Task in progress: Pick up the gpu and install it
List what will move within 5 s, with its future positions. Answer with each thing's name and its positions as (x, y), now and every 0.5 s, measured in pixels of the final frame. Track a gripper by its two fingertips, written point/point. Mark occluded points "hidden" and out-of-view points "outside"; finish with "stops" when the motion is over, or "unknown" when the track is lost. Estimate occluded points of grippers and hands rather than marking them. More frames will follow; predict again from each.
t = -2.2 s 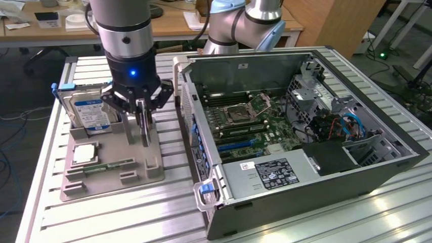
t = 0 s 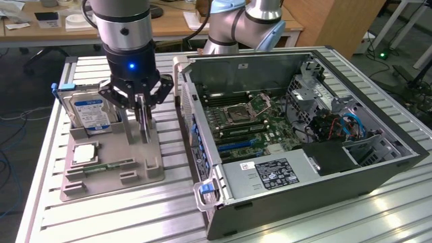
graphics card: (143, 119) (143, 117) (143, 116) (143, 115) (142, 113) (142, 111) (142, 109) (141, 107) (141, 105) (141, 104) (141, 102)
gripper: (148, 118)/(139, 119) (148, 117)/(139, 118) (148, 116)/(139, 117) (148, 115)/(139, 116) (148, 113)/(138, 114) (147, 111)/(138, 112) (147, 109)/(137, 110) (147, 107)/(137, 108) (146, 105)/(137, 106) (146, 103)/(136, 105) (146, 102)/(136, 103)

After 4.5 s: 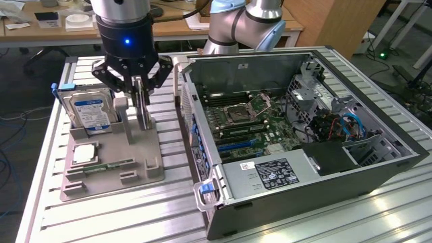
graphics card: (141, 104) (141, 102) (140, 100) (140, 97) (140, 95) (139, 93) (139, 90) (138, 87) (137, 83) (136, 78) (135, 73)
gripper: (146, 103)/(136, 105) (146, 102)/(136, 103) (146, 100)/(136, 101) (145, 98)/(135, 99) (145, 96)/(135, 97) (145, 95)/(135, 96) (144, 92)/(134, 93) (144, 89)/(134, 90) (143, 85)/(133, 86) (143, 81)/(132, 82) (142, 77)/(131, 78)

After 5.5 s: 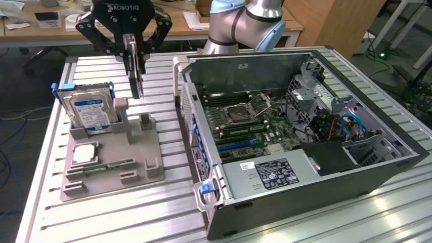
graphics card: (134, 68) (134, 66) (134, 65) (134, 65) (136, 65) (138, 64) (141, 64) (144, 64) (146, 64) (149, 63) (152, 63)
gripper: (141, 73)/(131, 74) (141, 69)/(130, 70) (141, 69)/(130, 70) (141, 69)/(130, 70) (142, 69)/(131, 70) (144, 69)/(133, 70) (146, 69)/(135, 70) (148, 69)/(138, 69) (151, 68)/(140, 69) (154, 68)/(143, 69) (156, 68)/(146, 69)

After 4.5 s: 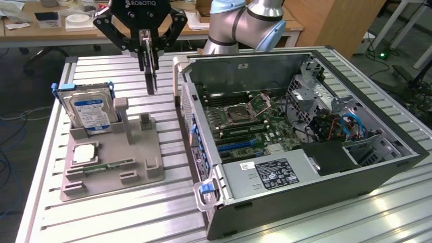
graphics card: (149, 63) (152, 63) (155, 63) (157, 63) (161, 63) (164, 63) (167, 62) (171, 62) (174, 62) (176, 62) (179, 61)
gripper: (154, 68)/(143, 69) (156, 68)/(146, 69) (159, 68)/(148, 69) (161, 68)/(150, 68) (163, 67)/(153, 68) (166, 67)/(156, 68) (170, 67)/(159, 68) (173, 67)/(162, 67) (175, 67)/(165, 67) (178, 66)/(168, 67) (180, 66)/(170, 67)

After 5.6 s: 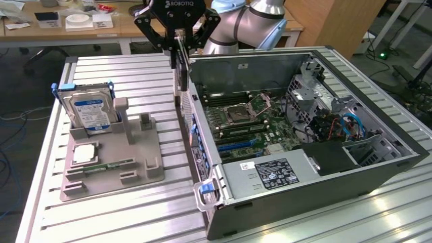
graphics card: (182, 61) (186, 61) (190, 61) (193, 61) (197, 61) (201, 61) (204, 60) (206, 60) (210, 60) (213, 60) (217, 59)
gripper: (183, 66)/(173, 67) (186, 66)/(176, 67) (190, 65)/(180, 66) (193, 65)/(183, 66) (196, 65)/(187, 66) (200, 65)/(190, 65) (203, 65)/(193, 65) (204, 64)/(195, 65) (207, 64)/(198, 65) (211, 64)/(202, 65) (215, 64)/(205, 65)

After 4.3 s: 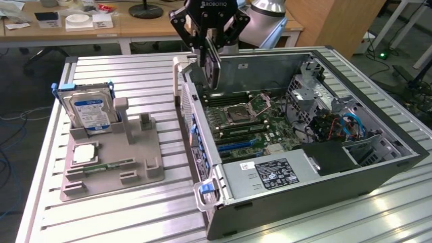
graphics card: (212, 60) (216, 60) (220, 59) (224, 59) (227, 59) (230, 59) (233, 59) (236, 59) (238, 59) (241, 58) (244, 58)
gripper: (210, 64)/(200, 65) (213, 64)/(204, 65) (217, 64)/(207, 64) (220, 63)/(211, 64) (223, 63)/(214, 64) (226, 63)/(217, 64) (228, 63)/(219, 64) (231, 63)/(222, 63) (234, 63)/(225, 63) (236, 62)/(228, 63) (239, 62)/(230, 63)

